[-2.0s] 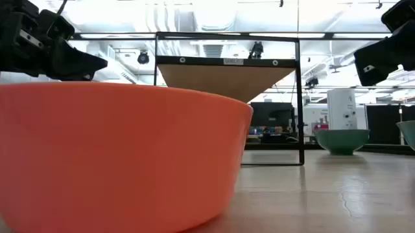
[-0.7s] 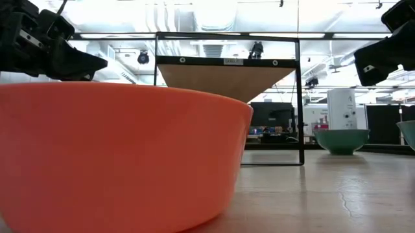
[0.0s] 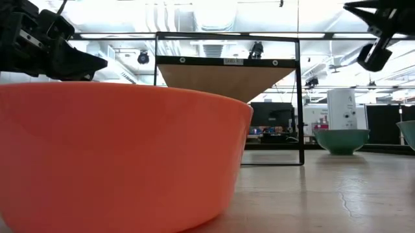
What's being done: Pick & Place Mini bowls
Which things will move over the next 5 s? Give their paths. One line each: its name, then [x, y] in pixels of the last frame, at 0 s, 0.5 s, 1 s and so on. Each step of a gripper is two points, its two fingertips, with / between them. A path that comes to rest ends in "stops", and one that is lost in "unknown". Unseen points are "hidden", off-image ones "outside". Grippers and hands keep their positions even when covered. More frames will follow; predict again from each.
green mini bowl: [410, 135] [410, 135] [410, 135] [410, 135] [410, 135] [410, 135] [410, 119] [409, 103] [378, 84] [325, 63] [283, 45]
robot's left gripper: [104, 66]/[104, 66] [104, 66]/[104, 66] [101, 49]/[101, 49] [102, 43]/[102, 43] [106, 46]/[106, 46] [107, 47]/[107, 47] [108, 45]/[107, 44] [109, 46]/[109, 46] [109, 46]/[109, 46] [111, 31]/[111, 31] [111, 31]/[111, 31]
robot's right gripper: [344, 6]/[344, 6] outside outside/[364, 2] [407, 40]/[405, 50] outside outside outside outside outside [351, 40]/[351, 40] [280, 55]/[280, 55]

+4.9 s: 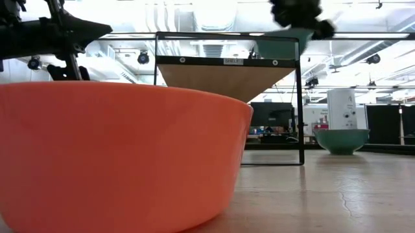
robot's right gripper: [292, 50]/[293, 50] [239, 69]/[239, 69] [228, 86]/[228, 86] [227, 87]/[227, 87] [224, 80]/[230, 84] [244, 40]/[247, 45] [279, 33]/[281, 37] [315, 52]/[317, 56] [332, 82]/[333, 85] [352, 111]/[351, 111] [352, 117]/[352, 117]

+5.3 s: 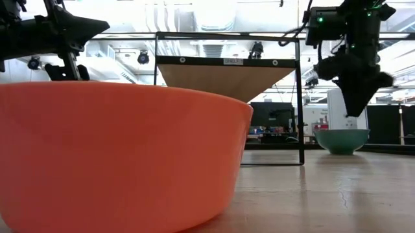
green mini bowl: [342, 141] [342, 141] [342, 141] [342, 141] [343, 141] [345, 140] [330, 120] [303, 89] [273, 66] [243, 54] [222, 56]
robot's right gripper: [352, 115]/[355, 116] [341, 104]/[344, 106] [344, 116]/[345, 118] [341, 119]/[341, 118] [346, 135]/[346, 132] [348, 139]/[348, 138] [337, 119]/[337, 119] [309, 83]/[309, 83] [280, 61]/[279, 61] [249, 49]/[248, 49] [228, 56]/[228, 56]

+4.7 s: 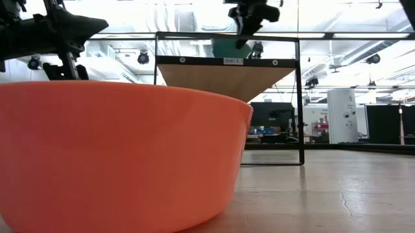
green mini bowl: [231, 50] [215, 61] [212, 63] hidden hidden hidden hidden hidden hidden hidden hidden
robot's left gripper: [106, 26]/[106, 26] [106, 26]/[106, 26] [106, 26]/[106, 26] [106, 26]/[106, 26] [106, 26]/[106, 26] [106, 26]/[106, 26] [106, 26]/[106, 26] [106, 26]/[106, 26] [106, 26]/[106, 26] [106, 26]/[106, 26] [108, 9]/[106, 3]
robot's right gripper: [237, 48]/[237, 48] [224, 60]/[224, 60] [221, 62]/[221, 62] [223, 68]/[223, 68] [220, 67]/[220, 67] [221, 69]/[221, 69] [222, 70]/[222, 70] [224, 71]/[222, 71] [223, 65]/[222, 65] [221, 62]/[221, 62] [219, 43]/[219, 43]

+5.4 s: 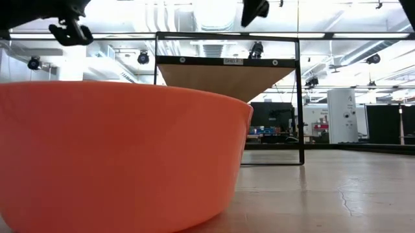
orange mini bowl: hidden hidden hidden hidden hidden hidden hidden hidden [119, 96] [138, 65] [166, 34]
robot's left gripper: outside [104, 28]/[106, 16] [95, 61]/[102, 54] [88, 95]/[93, 92] [88, 118]/[90, 117] [84, 129]/[83, 130] [85, 139]/[82, 140] [81, 139]/[81, 139] [89, 106]/[89, 106] [126, 61]/[126, 61] [153, 43]/[153, 43]
robot's right gripper: [244, 25]/[244, 25] [265, 0]/[265, 1] [288, 7]/[287, 7] outside outside outside stops

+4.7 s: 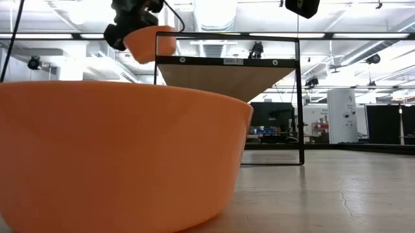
orange mini bowl: [150, 44] [177, 27] [210, 44] [213, 54] [215, 62] stops
robot's left gripper: [138, 51]/[138, 51] [161, 41]/[161, 41] [190, 55]/[190, 55] [192, 62]/[192, 62] [190, 64]/[193, 61] [193, 45]/[196, 40] [199, 16]/[201, 11] outside outside outside outside

